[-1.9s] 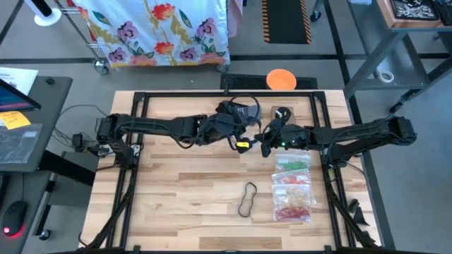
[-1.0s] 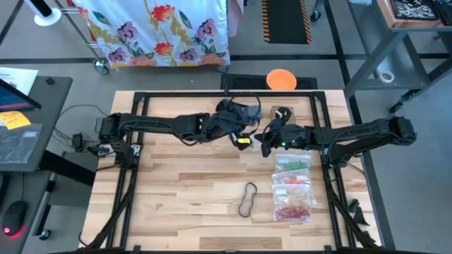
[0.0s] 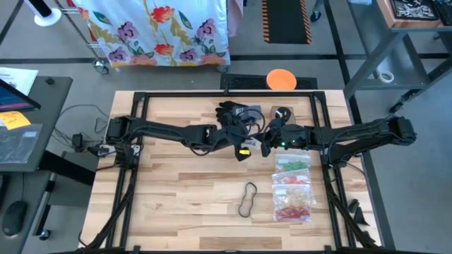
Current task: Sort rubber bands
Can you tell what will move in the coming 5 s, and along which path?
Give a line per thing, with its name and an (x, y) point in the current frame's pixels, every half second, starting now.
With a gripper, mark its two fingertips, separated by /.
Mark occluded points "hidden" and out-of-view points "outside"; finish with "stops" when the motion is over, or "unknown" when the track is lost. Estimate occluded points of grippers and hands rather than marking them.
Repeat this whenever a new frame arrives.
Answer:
robot's left gripper: (247, 133)/(247, 133) (244, 137)/(244, 137) (248, 138)/(248, 138) (249, 137)/(249, 137) (251, 144)/(251, 145) (252, 141)/(253, 141) (253, 140)/(254, 148) (253, 141)/(253, 151) (249, 133)/(249, 143) (244, 129)/(245, 139) (239, 180)/(235, 191)

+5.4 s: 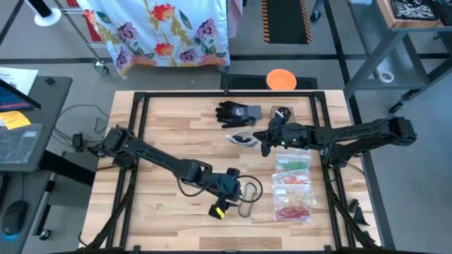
black rubber band: (248, 200) (248, 200) (248, 200) (246, 199) (241, 157) hidden hidden hidden (247, 138) (245, 138) (243, 136)
robot's left gripper: (241, 196)/(237, 206) (245, 191)/(242, 200) (245, 190)/(246, 198) (242, 189)/(242, 190) (234, 155)/(234, 155) (244, 124)/(244, 124) (245, 124)/(245, 124) (249, 134)/(249, 134) (246, 134)/(246, 134) (245, 131)/(246, 133) (236, 123)/(239, 131)

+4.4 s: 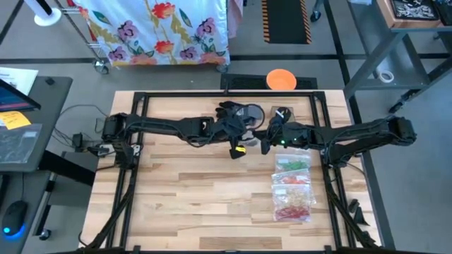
clear zip bag with black bands: (245, 138) (245, 137) (244, 135) (242, 135) (240, 140) (239, 141) (236, 145) (240, 155) (243, 159) (242, 159) (243, 155)
black rubber band: (246, 138) (244, 136) (242, 134) (240, 135) (239, 140) (239, 142) (237, 146) (241, 156) (243, 161) (242, 162) (242, 157)
robot's left gripper: (246, 132)/(246, 132) (240, 126)/(243, 134) (216, 136)/(218, 144) (222, 134)/(225, 141) (222, 133)/(225, 140) (226, 138)/(227, 141) (227, 139)/(227, 139) (227, 154)/(227, 154) (237, 156)/(237, 156) (238, 154)/(238, 154) (239, 152)/(239, 152)
robot's right gripper: (253, 133)/(253, 133) (253, 132)/(253, 132) (254, 131)/(254, 131) (252, 129)/(252, 129) (249, 134)/(249, 134) (248, 135)/(248, 135) (248, 137)/(248, 134) (246, 145)/(247, 136) (238, 154)/(238, 145) stops

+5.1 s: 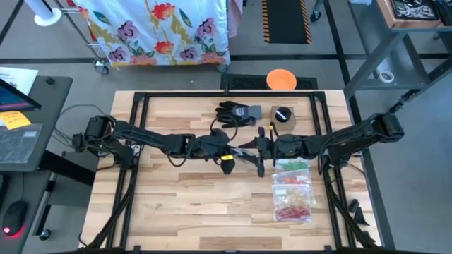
clear zip bag with black bands: (243, 155) (239, 150) (239, 152) (239, 154) (239, 155) (239, 154) (239, 154) (246, 158) (251, 159) (253, 161) (250, 158)
black rubber band: (242, 157) (239, 152) (239, 154) (239, 156) (239, 157) (239, 156) (239, 156) (245, 160) (251, 161) stops
robot's left gripper: (239, 151)/(239, 151) (236, 145)/(236, 145) (235, 146)/(235, 146) (234, 148)/(234, 148) (235, 151)/(235, 151) (235, 150)/(235, 150) (232, 147)/(234, 150) (239, 149)/(240, 156) (244, 157)/(244, 165) (246, 148)/(246, 156) (246, 148)/(246, 156)
robot's right gripper: (238, 156)/(239, 147) (238, 152)/(239, 144) (232, 153)/(234, 145) (237, 150)/(239, 142) (236, 152)/(238, 145) (238, 149)/(238, 149) (240, 148)/(240, 148) (246, 154)/(246, 154) (257, 154)/(257, 154) stops

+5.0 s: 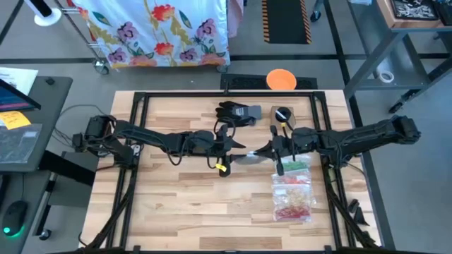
robot's right gripper: (254, 153)/(254, 153) (252, 153)/(252, 153) (252, 153)/(252, 153) (252, 153)/(252, 153) (252, 153)/(252, 153) (252, 153)/(252, 150) (252, 156)/(251, 146) (247, 152)/(248, 142) (248, 150)/(248, 142) (248, 146)/(248, 143) (248, 145)/(248, 144)

